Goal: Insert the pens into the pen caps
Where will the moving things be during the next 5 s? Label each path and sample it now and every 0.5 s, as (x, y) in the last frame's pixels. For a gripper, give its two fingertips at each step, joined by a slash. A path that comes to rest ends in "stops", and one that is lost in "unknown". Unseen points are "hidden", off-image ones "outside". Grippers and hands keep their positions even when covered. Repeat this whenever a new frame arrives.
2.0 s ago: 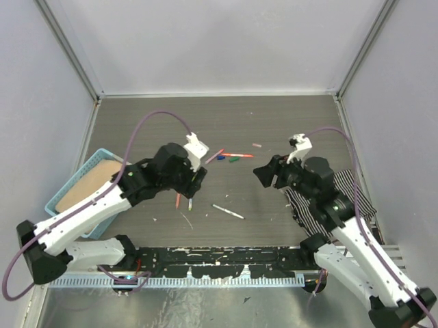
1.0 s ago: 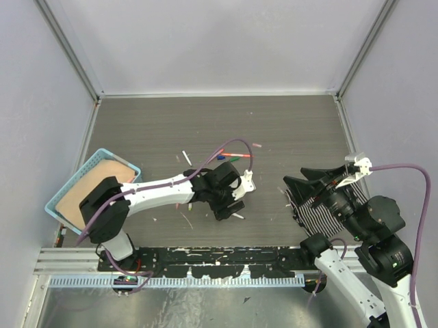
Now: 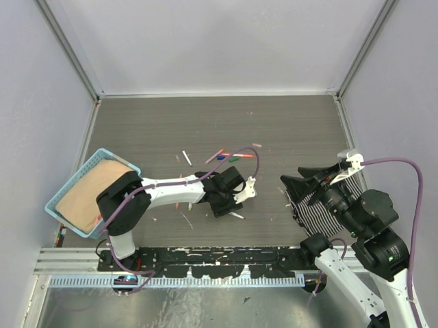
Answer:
white pen: (228, 211) hidden hidden hidden hidden (227, 192) (228, 192) (228, 193) (228, 191) (228, 189) (229, 188)
robot's left gripper: (220, 203)/(223, 214) (220, 206)/(222, 209) (214, 200)/(218, 206) (214, 201)/(217, 205) (212, 203)/(213, 204) (216, 200)/(217, 201) (222, 201)/(223, 202) (223, 200)/(224, 200) (222, 198)/(223, 198) (219, 197)/(226, 201) (222, 198)/(226, 201)
robot's right gripper: (281, 174)/(297, 167) (282, 174)/(297, 166) (286, 171)/(302, 166) (286, 169)/(302, 166) (283, 169)/(299, 171) (267, 171)/(281, 176) (249, 174)/(259, 180) (231, 183)/(240, 186) (229, 181)/(233, 183) (228, 181)/(229, 181) (227, 179)/(229, 180)

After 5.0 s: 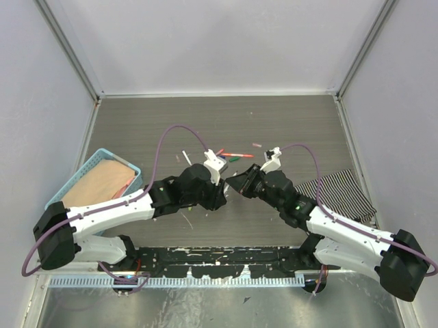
white pen: (229, 188) (228, 187) (212, 182) (196, 177) (185, 174) (185, 174) (185, 174) (185, 173) (185, 173) hidden hidden
robot's left gripper: (221, 198)/(226, 201) (225, 200)/(226, 201) (212, 191)/(213, 192) (189, 190)/(190, 191) (178, 189)/(180, 190) (177, 189)/(179, 190) (177, 188)/(179, 189) (179, 188)/(180, 189) stops
robot's right gripper: (227, 179)/(229, 180) (227, 180)/(229, 181) (226, 169)/(238, 170) (229, 170)/(247, 168) (229, 172)/(246, 168) (226, 169)/(242, 165) (227, 165)/(243, 161) (226, 162)/(242, 158) (228, 161)/(238, 158) (229, 163)/(239, 161) (237, 186)/(248, 184)

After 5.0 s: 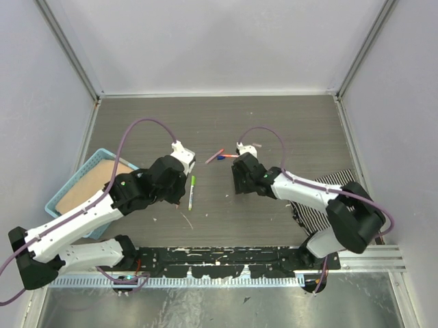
robot's left gripper: (181, 190)/(183, 191) (179, 182)/(181, 183) (176, 179)/(177, 180) (174, 179)/(176, 179) (168, 175)/(170, 176) (166, 175)/(168, 175) stops
robot's right gripper: (237, 187)/(248, 185) (238, 210)/(250, 209) (238, 212)/(250, 211) (237, 215)/(253, 211) (237, 201)/(256, 205) (241, 207)/(257, 215) (241, 209)/(253, 214) (241, 211)/(251, 215) (242, 210)/(249, 212) (242, 209)/(247, 209) (240, 208)/(251, 206)

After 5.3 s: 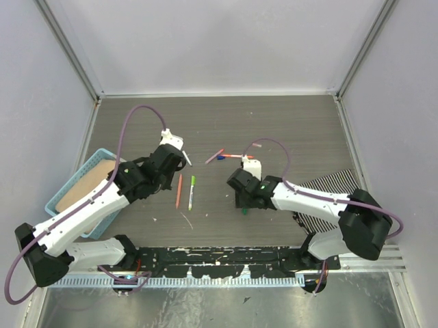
white pen: hidden hidden hidden hidden hidden hidden hidden hidden (187, 166) (212, 172) (227, 175)
green pen cap: (244, 210) (245, 210) (245, 210) (245, 210) (245, 210) (245, 210) hidden hidden (242, 174) (242, 159) (242, 149)
robot's left gripper: (164, 175)/(165, 176) (163, 176)/(165, 176) (163, 178)/(165, 178) (163, 177)/(165, 178) (163, 177)/(165, 178) (163, 177)/(165, 178) (163, 177)/(165, 177) (167, 177)/(169, 178) (187, 182)/(188, 182) (217, 192)/(218, 193) (226, 190)/(227, 191)
robot's right gripper: (241, 202)/(252, 201) (243, 206)/(253, 206) (241, 207)/(250, 208) (244, 207)/(250, 207) (243, 208)/(250, 207) (242, 209)/(248, 209) (244, 208)/(247, 208) (239, 198)/(243, 197) (240, 175)/(242, 175) (238, 156)/(241, 156) (241, 148)/(243, 148)

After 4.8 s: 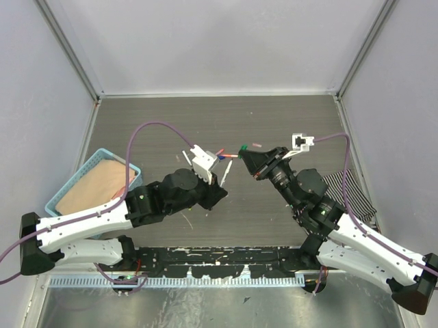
green pen cap: (242, 150) (242, 149) (240, 149) (239, 150) (239, 150) (238, 151) (237, 153) (234, 156) (231, 159) (229, 161) (228, 164)
robot's right gripper: (241, 150)/(243, 150) (241, 148)/(243, 148) (238, 149)/(240, 149) (238, 149)/(240, 149) (239, 148)/(241, 149) (238, 149)/(240, 149) (236, 151)/(238, 151) (233, 155)/(235, 155) (230, 160)/(232, 160) (230, 162)/(241, 161) (228, 150)/(238, 150)

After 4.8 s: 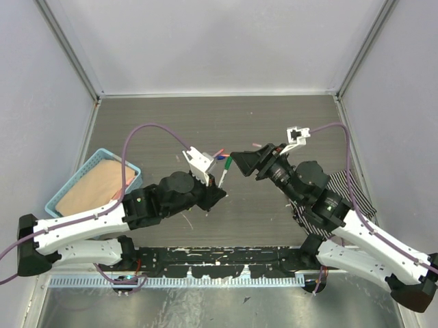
white pen: (222, 178) (223, 179) (223, 180) (220, 181) (220, 183) (223, 185) (221, 191) (219, 193) hidden hidden (219, 186)
green pen cap: (228, 163) (228, 165) (228, 166) (226, 166) (227, 168) (231, 172) (229, 178) (227, 181) hidden hidden (226, 173)
robot's left gripper: (223, 191)/(224, 192) (224, 192)/(225, 193) (224, 193)/(225, 194) (220, 191)/(221, 192) (221, 190)/(222, 191) (221, 195)/(223, 196) (218, 200)/(220, 201) (216, 202)/(218, 203) (212, 202)/(213, 204) (213, 199)/(214, 200) (220, 191)/(221, 192)
robot's right gripper: (232, 152)/(244, 152) (224, 154)/(232, 153) (224, 156)/(226, 155) (221, 156)/(223, 156) (223, 157)/(225, 156) (225, 163)/(227, 163) (223, 170)/(226, 170) (222, 174)/(224, 174) (216, 176)/(218, 176) (217, 173)/(220, 172) (223, 162)/(226, 162)

